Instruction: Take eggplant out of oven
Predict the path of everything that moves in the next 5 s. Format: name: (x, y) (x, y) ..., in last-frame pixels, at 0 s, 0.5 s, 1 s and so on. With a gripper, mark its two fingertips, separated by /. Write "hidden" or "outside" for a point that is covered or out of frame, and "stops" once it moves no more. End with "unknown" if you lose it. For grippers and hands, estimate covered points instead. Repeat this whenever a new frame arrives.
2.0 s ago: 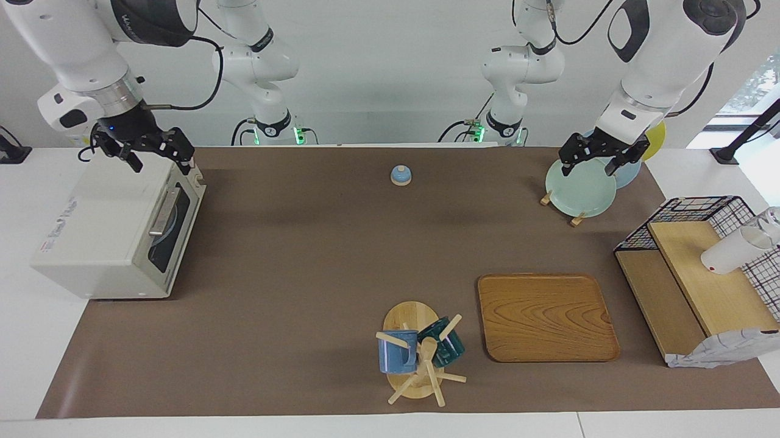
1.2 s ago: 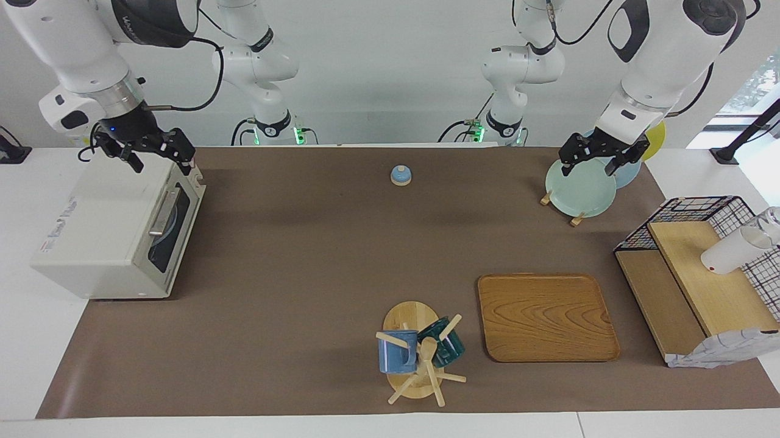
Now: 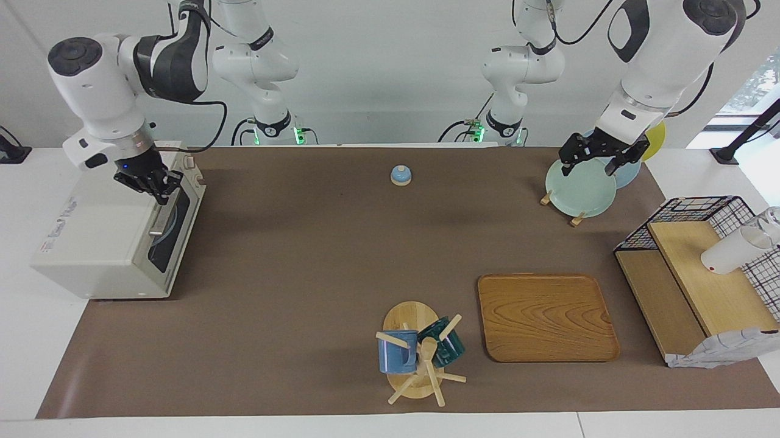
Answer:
oven door with window: (172, 231) (172, 231) (174, 230) (184, 230) (202, 237) (209, 244) stops
light blue plate: hidden hidden (169, 223) (169, 223) (169, 223) (169, 223) (169, 223) (169, 223) (169, 223) (175, 224) (219, 225)
dark purple eggplant: hidden hidden hidden hidden (155, 225) (160, 226) (160, 226) (160, 227) (162, 227) (168, 228) (210, 227)
robot's left gripper: (568, 172)/(608, 171) (568, 172)/(608, 171) (568, 172)/(608, 171) (568, 172)/(608, 171) (568, 172)/(608, 171) (568, 172)/(608, 171) (571, 174)/(601, 174) (588, 176)/(589, 176) (577, 175)/(601, 175) (574, 174)/(607, 173) (588, 176)/(589, 176)
robot's right gripper: (162, 202)/(163, 202) (157, 210)/(158, 210) (160, 211)/(160, 211) (190, 216)/(190, 216) (233, 236)/(234, 236) (242, 245)/(242, 245) (245, 250)/(246, 250) (226, 242)/(231, 243) (200, 229)/(214, 231) (208, 231)/(219, 232) (245, 222)/(246, 222)

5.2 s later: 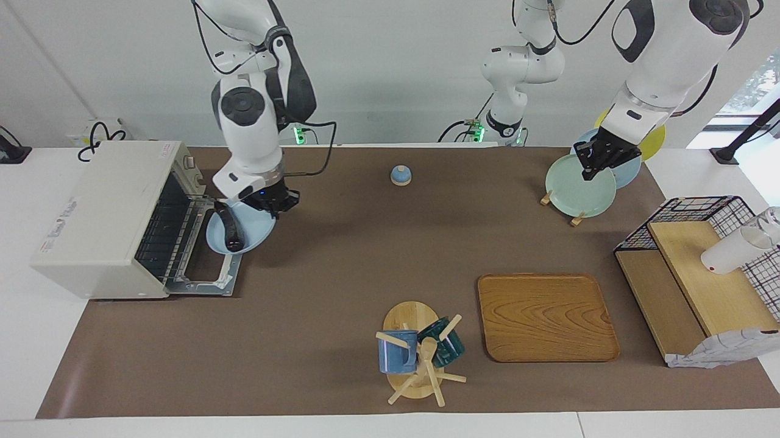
oven door with window: (212, 246) (212, 246) (212, 246) (212, 246) (212, 246) (212, 246) (212, 246) (212, 246) (211, 245) (205, 241) (192, 233)
light blue plate: (240, 225) (344, 210) (388, 226) (399, 233) stops
dark purple eggplant: (229, 226) (333, 213) (377, 227) (388, 234) (391, 235) (391, 235) (391, 235) (391, 235) (391, 235) (393, 235) (402, 238)
robot's left gripper: (588, 176)/(589, 176) (574, 175)/(608, 174) (574, 174)/(614, 173) (590, 178)/(599, 177) (584, 178)/(599, 178) (546, 186)/(582, 188) (418, 211)/(452, 211) (386, 232)/(417, 232) (384, 234)/(410, 235) (384, 237)/(405, 238) (390, 239)/(401, 239)
robot's right gripper: (277, 217)/(277, 217) (380, 208)/(380, 208) (423, 223)/(424, 223) (430, 229)/(434, 229) (415, 221)/(424, 221) (321, 217)/(321, 217) (263, 239)/(264, 239) (256, 244)/(256, 245) (248, 245)/(248, 245) (241, 236)/(242, 236) (216, 219)/(216, 219)

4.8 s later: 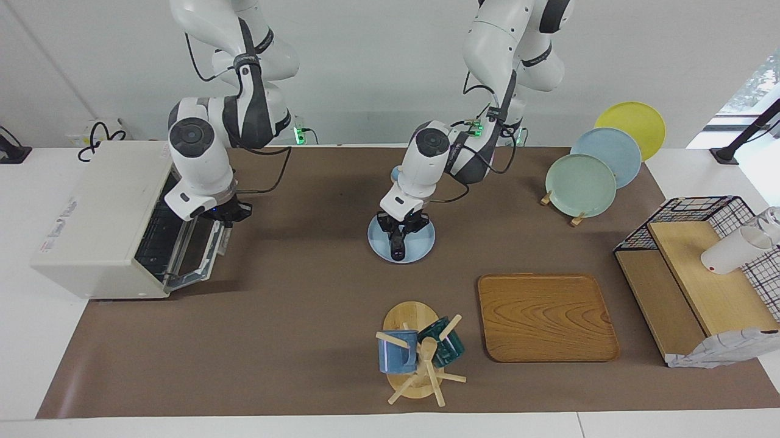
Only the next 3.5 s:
oven door with window: (199, 235) (183, 230) (174, 231) stops
dark purple eggplant: (395, 235) (412, 243) (492, 264) (534, 291) (545, 306) stops
robot's left gripper: (389, 238)/(399, 239) (405, 245)/(416, 244) (489, 267)/(501, 267) (535, 294)/(546, 294) (541, 307)/(553, 307) (540, 299)/(573, 298) (574, 232)/(611, 230) (571, 172)/(609, 172)
robot's right gripper: (229, 226)/(229, 226) (201, 213)/(201, 213) (174, 195)/(174, 195) (176, 183)/(194, 182) (173, 178)/(214, 174) (162, 174)/(203, 172) (160, 170)/(203, 168) (157, 169)/(200, 168)

